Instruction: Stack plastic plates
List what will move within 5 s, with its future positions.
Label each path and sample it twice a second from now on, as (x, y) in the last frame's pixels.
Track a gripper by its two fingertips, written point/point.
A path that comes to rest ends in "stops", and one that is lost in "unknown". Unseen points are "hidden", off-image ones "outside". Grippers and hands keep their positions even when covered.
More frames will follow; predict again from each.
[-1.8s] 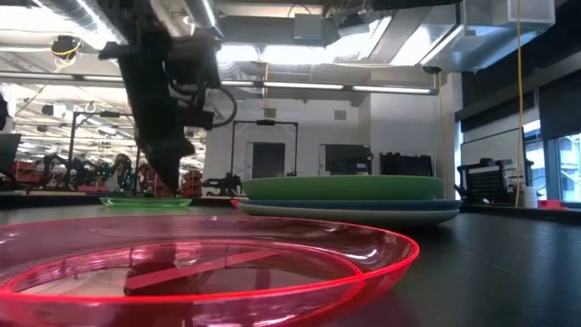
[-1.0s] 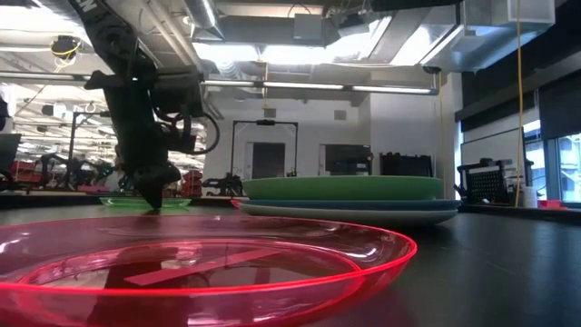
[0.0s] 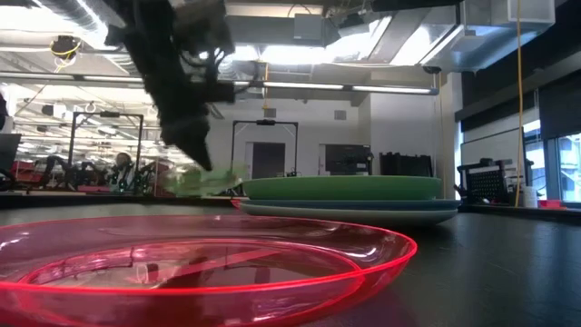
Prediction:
translucent green plate: (202, 181) (258, 169) (315, 158) (333, 171) hidden hidden hidden hidden hidden hidden hidden
translucent pink plate: (274, 203) (274, 203) (274, 203) (274, 203) (274, 203) (274, 203) (274, 203) (273, 203) (270, 203) (265, 195) (284, 172)
left gripper: (211, 171)/(208, 168) (259, 158)/(256, 156) (307, 146)/(304, 144) (314, 159)/(310, 156) (297, 155)/(292, 153) (251, 167)/(246, 165) (240, 194)/(235, 190) (241, 206)/(237, 201) (241, 207)/(238, 203) (246, 195)/(243, 192) (273, 168)/(270, 165)

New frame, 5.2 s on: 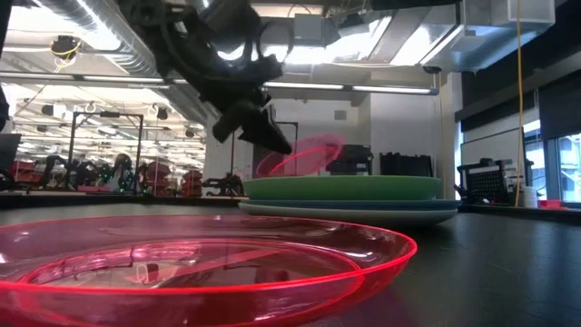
translucent pink plate: (300, 158) (327, 141) (326, 155) hidden hidden hidden hidden hidden hidden hidden hidden
translucent pink plate: (192, 270) (192, 270) (192, 270) (192, 270) (192, 270) (192, 270) (189, 270) (185, 271) (243, 199) (314, 132) (326, 158)
left gripper: (291, 153)/(289, 150) (305, 128)/(302, 126) (306, 142)/(303, 139) (279, 165)/(276, 159) (246, 187)/(243, 178) (214, 210)/(211, 198) (212, 222)/(210, 213) (218, 233)/(216, 227) (250, 162)/(247, 157) (284, 104)/(281, 101) (296, 136)/(293, 132)
right gripper: (370, 5)/(374, 2) (363, 20)/(366, 15) (350, 42)/(352, 37) (347, 46)/(350, 41) (347, 45)/(350, 41) (347, 45)/(350, 40) (347, 45)/(350, 40) (347, 45)/(350, 40) (341, 33)/(344, 29) (331, 12)/(334, 8) (332, 15)/(334, 11)

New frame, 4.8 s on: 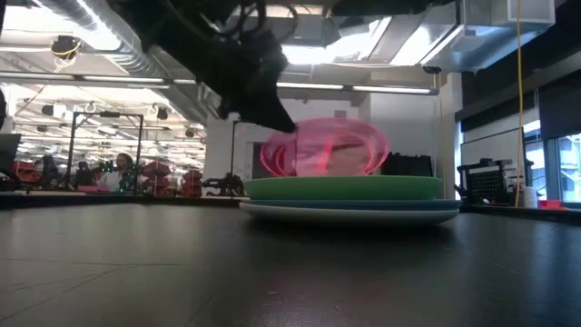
translucent pink plate: (324, 151) (329, 168) hidden hidden hidden hidden hidden hidden hidden hidden hidden
translucent green plate: hidden hidden hidden hidden hidden hidden hidden (25, 206) (129, 185) (234, 164) (320, 152)
left gripper: (294, 131)/(291, 128) (300, 143)/(296, 139) (201, 135)/(197, 130) (95, 147)/(91, 143) (2, 182)/(0, 177) outside outside outside outside outside (283, 144)/(280, 142)
right gripper: (331, 13)/(334, 9) (332, 17)/(335, 13) (334, 21)/(337, 17) stops

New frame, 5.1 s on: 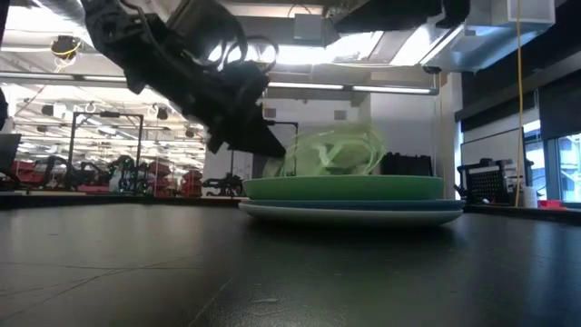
left gripper: (285, 155)/(282, 153) (277, 146)/(275, 142) (269, 137)/(268, 130) (253, 100)/(252, 94) (227, 85)/(226, 79) (195, 84)/(195, 78) (177, 88)/(177, 82) (172, 90)/(172, 84) (163, 96)/(163, 92) (156, 88)/(155, 83) (152, 80)/(150, 74)
right gripper: (333, 28)/(336, 24) (357, 16)/(361, 13) (382, 3)/(386, 1) (398, 7)/(402, 4) (401, 36)/(405, 32) (417, 62)/(420, 57) (438, 82)/(440, 78) (459, 69)/(461, 64) (463, 81)/(465, 76) (461, 88)/(463, 82) (456, 90)/(458, 85)

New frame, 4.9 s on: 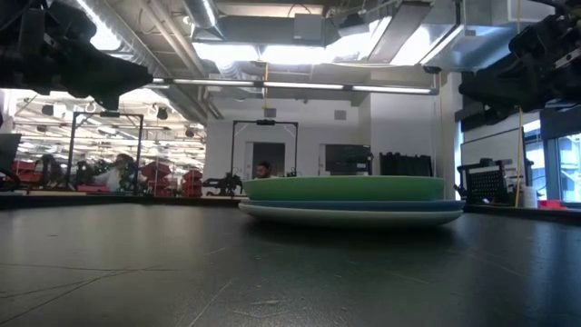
right gripper: (458, 91)/(461, 85) (449, 89)/(451, 85) (447, 96)/(448, 92) (447, 102)/(448, 97) (447, 102)/(448, 97) (447, 102)/(448, 97) (446, 101)/(448, 97) (446, 101)/(448, 96) (448, 98)/(450, 94) (450, 96)/(452, 91) (452, 94)/(454, 89)

